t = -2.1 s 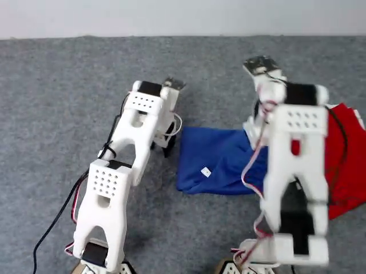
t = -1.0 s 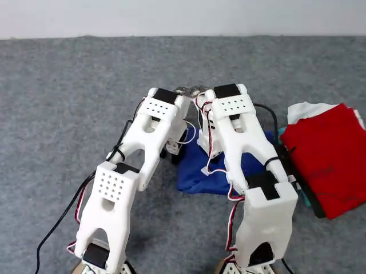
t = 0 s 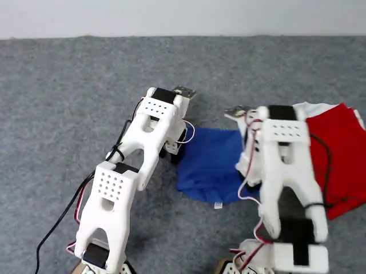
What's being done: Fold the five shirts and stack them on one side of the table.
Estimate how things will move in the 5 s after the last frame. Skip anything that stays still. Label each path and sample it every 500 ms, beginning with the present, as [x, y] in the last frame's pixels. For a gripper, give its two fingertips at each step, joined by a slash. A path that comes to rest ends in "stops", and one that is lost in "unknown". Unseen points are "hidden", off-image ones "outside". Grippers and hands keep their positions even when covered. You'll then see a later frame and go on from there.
blue folded shirt: [227, 165] [227, 166] [227, 167] [227, 167] [227, 168] [227, 168] [226, 170] [226, 171] [225, 176] stops
right gripper: [260, 188]/[266, 184] [262, 175]/[269, 172] [265, 163]/[271, 159] [251, 148]/[258, 145] [251, 164]/[257, 160] [255, 181]/[261, 177] [264, 178]/[270, 174] [254, 176]/[261, 173] [255, 191]/[261, 187] [259, 183]/[266, 180] [264, 176]/[271, 172]

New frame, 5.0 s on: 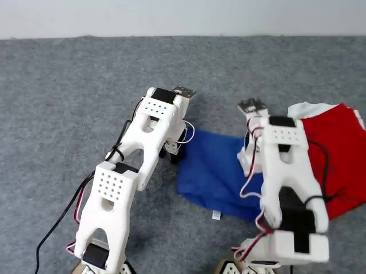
blue folded shirt: [225, 175] [225, 175] [225, 175] [226, 175] [226, 175] [222, 174] [220, 174] [220, 174] [228, 165] [238, 154] [262, 136]
right gripper: [264, 176]/[271, 172] [263, 157]/[280, 154] [264, 176]/[288, 176] [256, 180]/[280, 178] [247, 184]/[273, 181] [241, 184]/[257, 181] [237, 183]/[247, 181] [237, 183]/[245, 181] [246, 173]/[254, 171] [259, 160]/[266, 158] [279, 138]/[285, 137]

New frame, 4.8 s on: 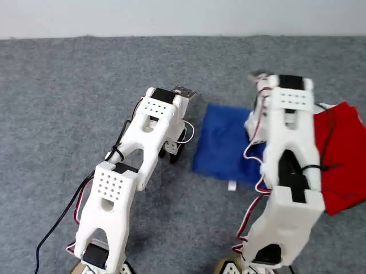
blue folded shirt: [244, 148] [293, 129] [322, 128] [316, 123] [319, 116] [324, 117] [331, 148] [339, 162] [351, 172] [349, 173] [344, 172]
right gripper: [266, 152]/[273, 150] [307, 133]/[313, 133] [334, 132]/[340, 132] [329, 123]/[335, 123] [338, 117]/[343, 118] [346, 120]/[352, 121] [354, 155]/[359, 158] [358, 174]/[363, 176] outside outside [319, 158]/[337, 156]

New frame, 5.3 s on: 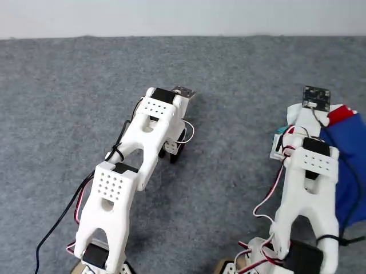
right gripper: [298, 152]/[316, 147] [283, 161]/[298, 153] [268, 170]/[280, 160] [255, 178]/[266, 165] stops

